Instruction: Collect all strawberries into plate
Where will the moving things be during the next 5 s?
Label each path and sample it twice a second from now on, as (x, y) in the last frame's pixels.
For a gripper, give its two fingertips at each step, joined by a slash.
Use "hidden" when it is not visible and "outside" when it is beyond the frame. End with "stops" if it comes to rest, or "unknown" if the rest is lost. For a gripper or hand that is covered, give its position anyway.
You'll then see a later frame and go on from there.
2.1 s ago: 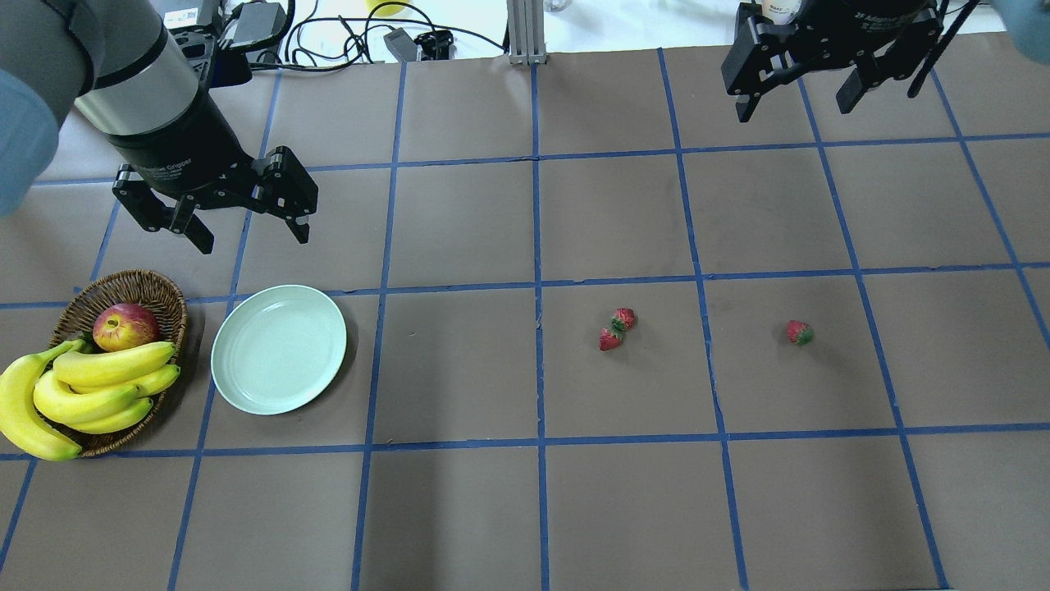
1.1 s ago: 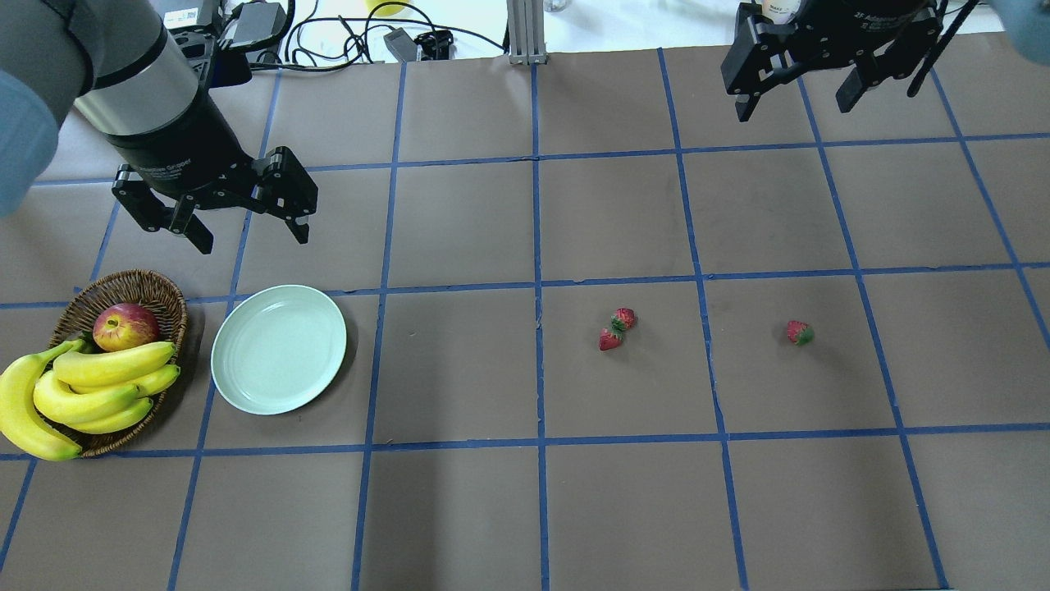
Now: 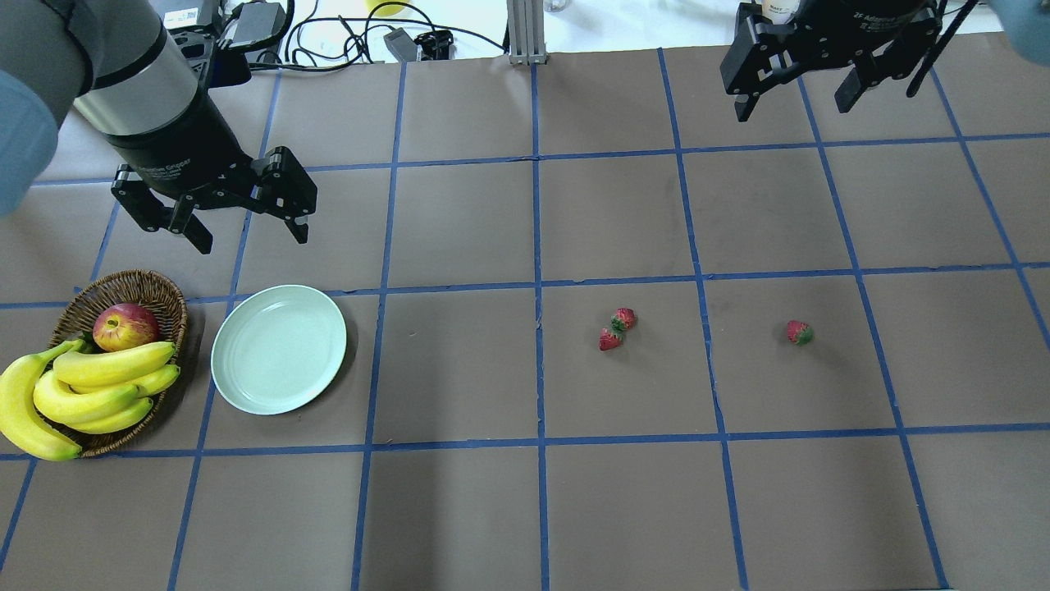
red strawberry: (610, 338) (610, 338) (610, 338) (610, 338) (610, 338) (607, 333) (596, 316) (533, 334) (469, 353) stops
robot's right gripper: (743, 113)/(835, 106) (720, 138)/(809, 130) (597, 230)/(666, 227) (580, 310)/(641, 320) (581, 323)/(638, 340) (591, 329)/(627, 341) (589, 311)/(609, 319) (484, 323)/(504, 331) (460, 344)/(484, 353) (501, 297)/(560, 314) (618, 283)/(681, 295)

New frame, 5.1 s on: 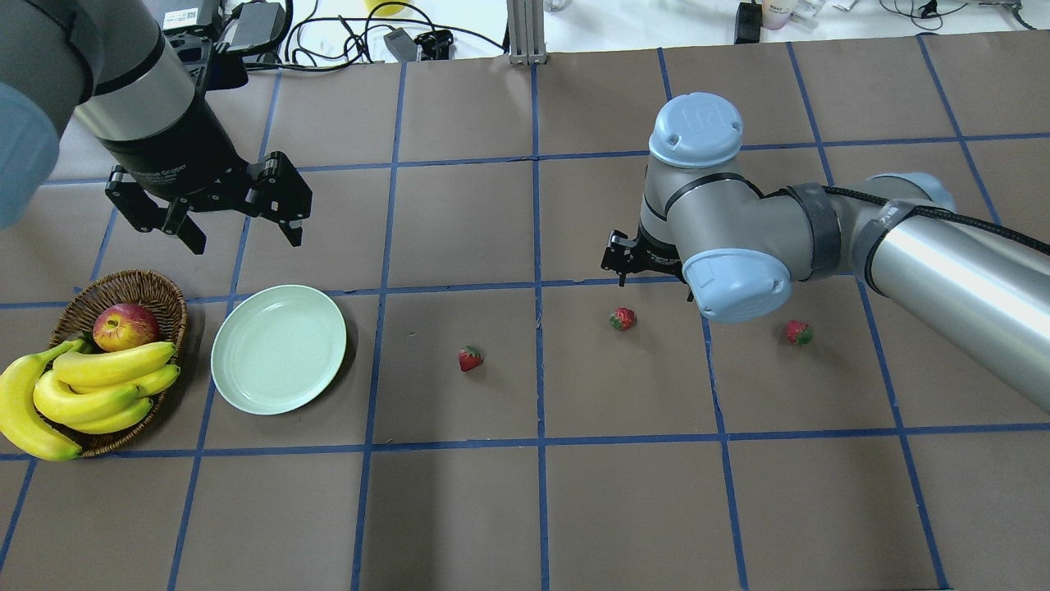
red strawberry: (623, 318) (623, 318) (621, 319) (593, 320) (565, 322) (520, 352) (514, 362) stops
robot's right gripper: (625, 281)/(686, 295) (614, 279)/(666, 308) (610, 297)/(654, 326) (614, 312)/(635, 326) (568, 316)/(588, 325) (509, 350)/(530, 352) (499, 355)/(530, 357) (552, 304)/(612, 304) (731, 280)/(792, 271) (777, 325)/(835, 311) (775, 330)/(831, 315)

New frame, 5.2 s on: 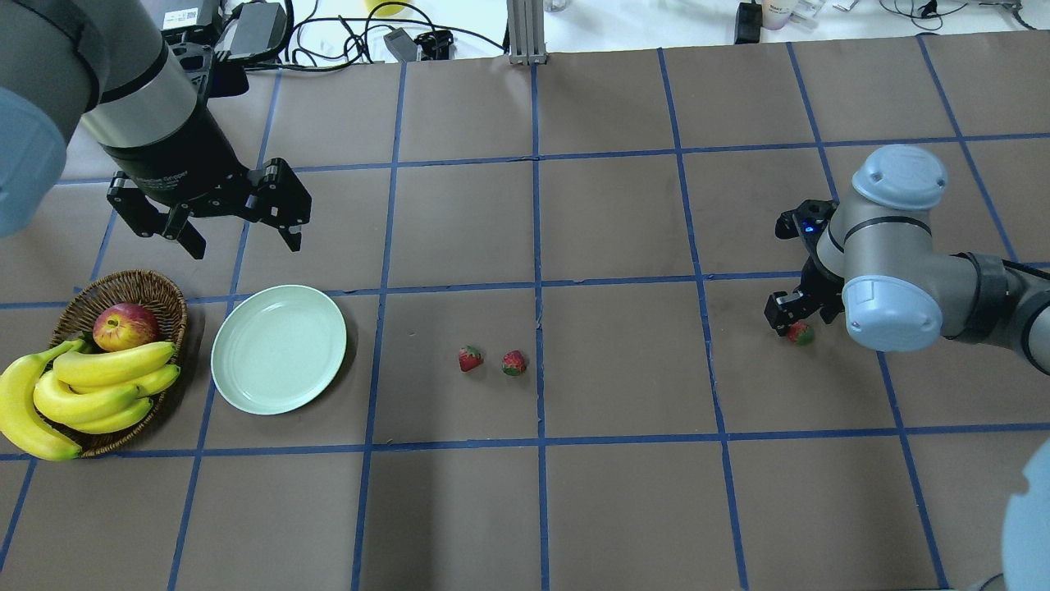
red strawberry: (799, 332) (792, 325) (715, 292) (621, 306) (528, 321) (491, 327) stops
robot's left gripper: (212, 257)/(298, 247) (212, 257)/(299, 247) (213, 259)/(300, 250) (213, 260)/(299, 250) (213, 260)/(299, 250) (213, 259)/(300, 249) (213, 259)/(299, 249) (215, 258)/(301, 249) (219, 263)/(304, 253) (233, 262)/(314, 252) (259, 271)/(335, 259)
robot's right gripper: (777, 330)/(827, 317) (789, 329)/(808, 325) (698, 290)/(719, 288) (537, 298)/(557, 300) (489, 316)/(509, 319) (481, 322)/(502, 326) (491, 289)/(553, 292) (634, 200)/(707, 199) (804, 139)/(896, 126) (814, 112)/(914, 99) (779, 105)/(881, 94)

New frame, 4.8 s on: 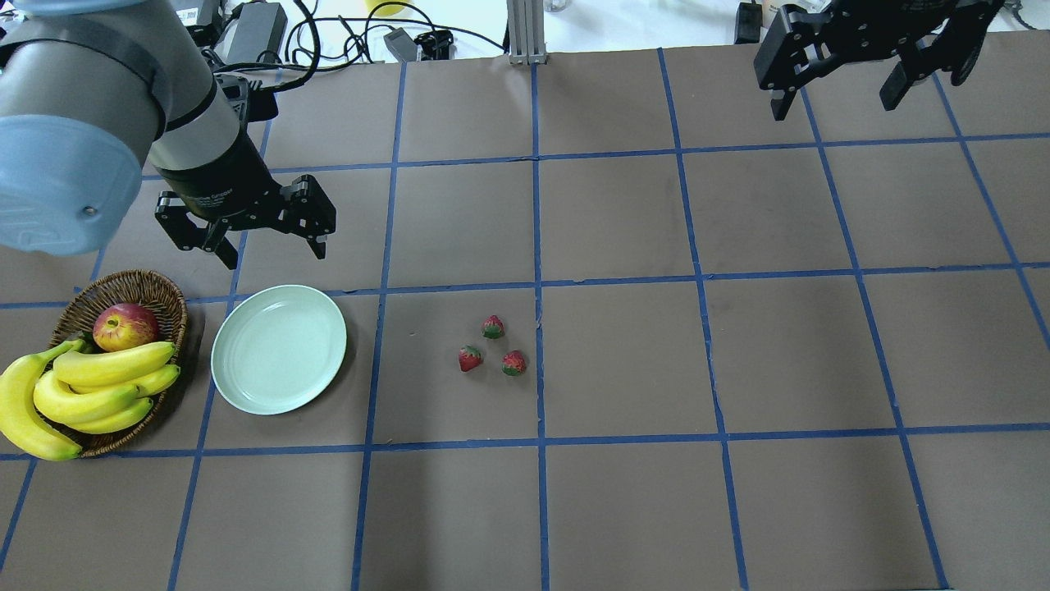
red strawberry: (492, 327) (492, 327) (492, 327) (492, 327) (492, 327) (476, 309) (450, 279) (424, 249) (349, 272) (265, 305) (266, 316)
robot's left gripper: (243, 268)/(323, 257) (305, 277)/(376, 264) (389, 290)/(453, 273) (439, 306)/(498, 290) (462, 323)/(519, 310) (480, 333)/(516, 326) (488, 323)/(507, 320) (427, 257)/(448, 256) (314, 260)/(336, 260) (257, 317)/(278, 316) (256, 336)/(276, 335)
robot's right gripper: (781, 112)/(882, 103) (782, 97)/(883, 85) (784, 93)/(886, 80) (784, 93)/(886, 80) (791, 92)/(894, 78) (794, 92)/(898, 77) (794, 92)/(897, 78) (794, 94)/(897, 80) (759, 101)/(856, 93) stops

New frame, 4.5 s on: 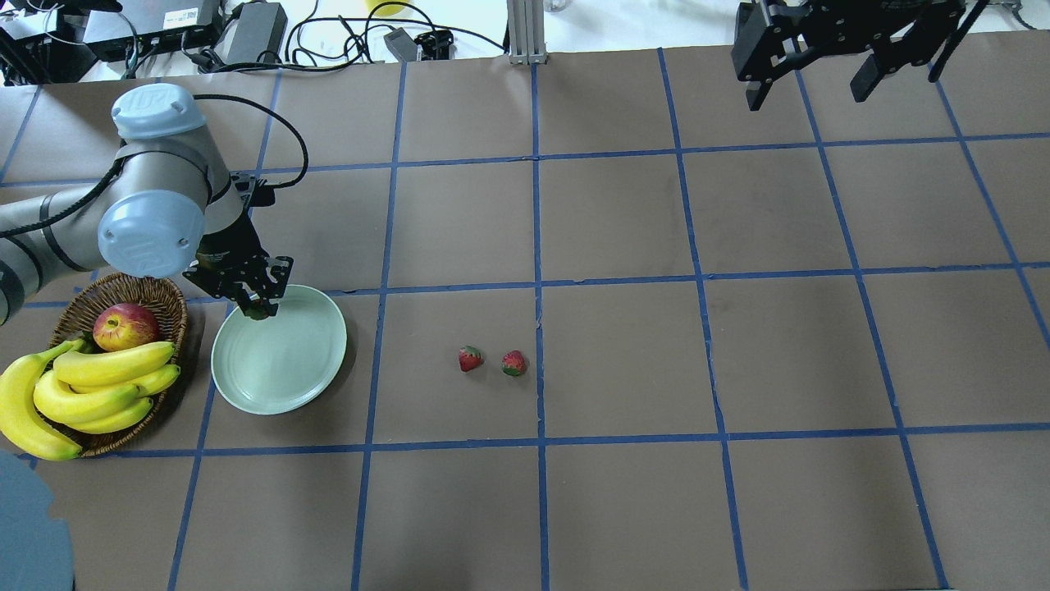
red strawberry: (469, 358) (469, 358) (469, 358) (469, 358) (469, 358) (469, 358) (469, 358) (464, 352) (436, 322) (356, 307) (278, 311)
red strawberry: (259, 307) (267, 317) (274, 327) (276, 325) (276, 325) (276, 325) hidden hidden (276, 325) stops
robot's left gripper: (256, 320)/(277, 319) (256, 336)/(277, 335) (241, 304)/(298, 302) (321, 285)/(382, 274) (399, 316)/(458, 305) (425, 349)/(482, 337) (437, 365)/(491, 351) (452, 370)/(485, 362) (440, 337)/(460, 333) (326, 291)/(348, 289) (278, 326)/(299, 325)

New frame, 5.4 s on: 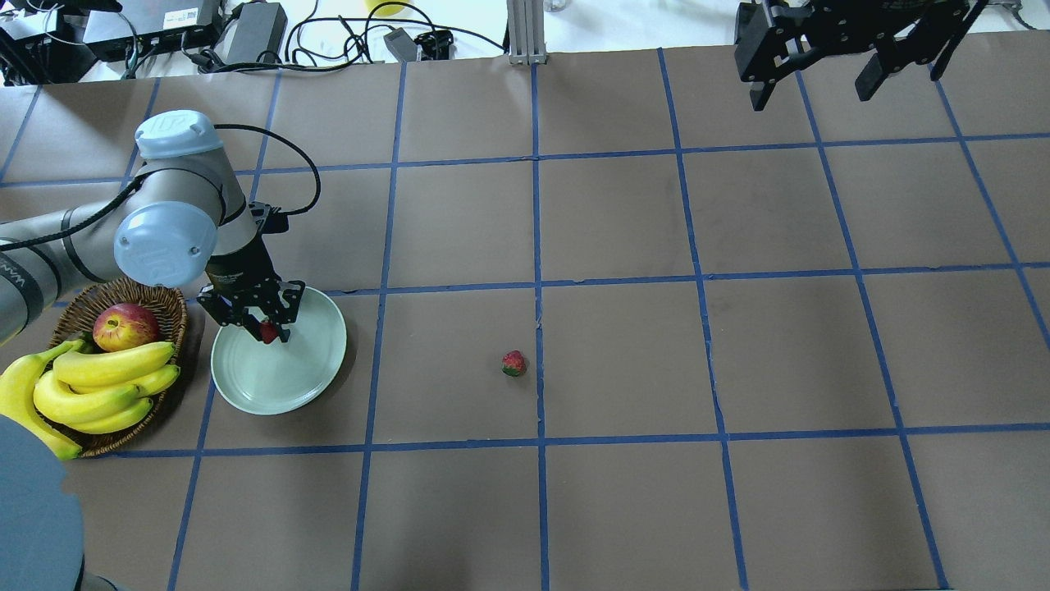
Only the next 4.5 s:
red strawberry: (269, 330) (262, 351) (268, 350) (267, 351) (267, 351) hidden hidden (267, 351) stops
red strawberry: (514, 363) (514, 363) (514, 363) (514, 363) (514, 363) (515, 362) (517, 361) (469, 307) (368, 284) (317, 292)
robot's left gripper: (268, 346)/(289, 345) (246, 352)/(288, 349) (291, 294)/(351, 286) (411, 299)/(473, 287) (472, 347)/(530, 332) (488, 367)/(542, 354) (512, 370)/(533, 365) (476, 314)/(497, 309) (354, 284)/(377, 280) (296, 326)/(318, 322)

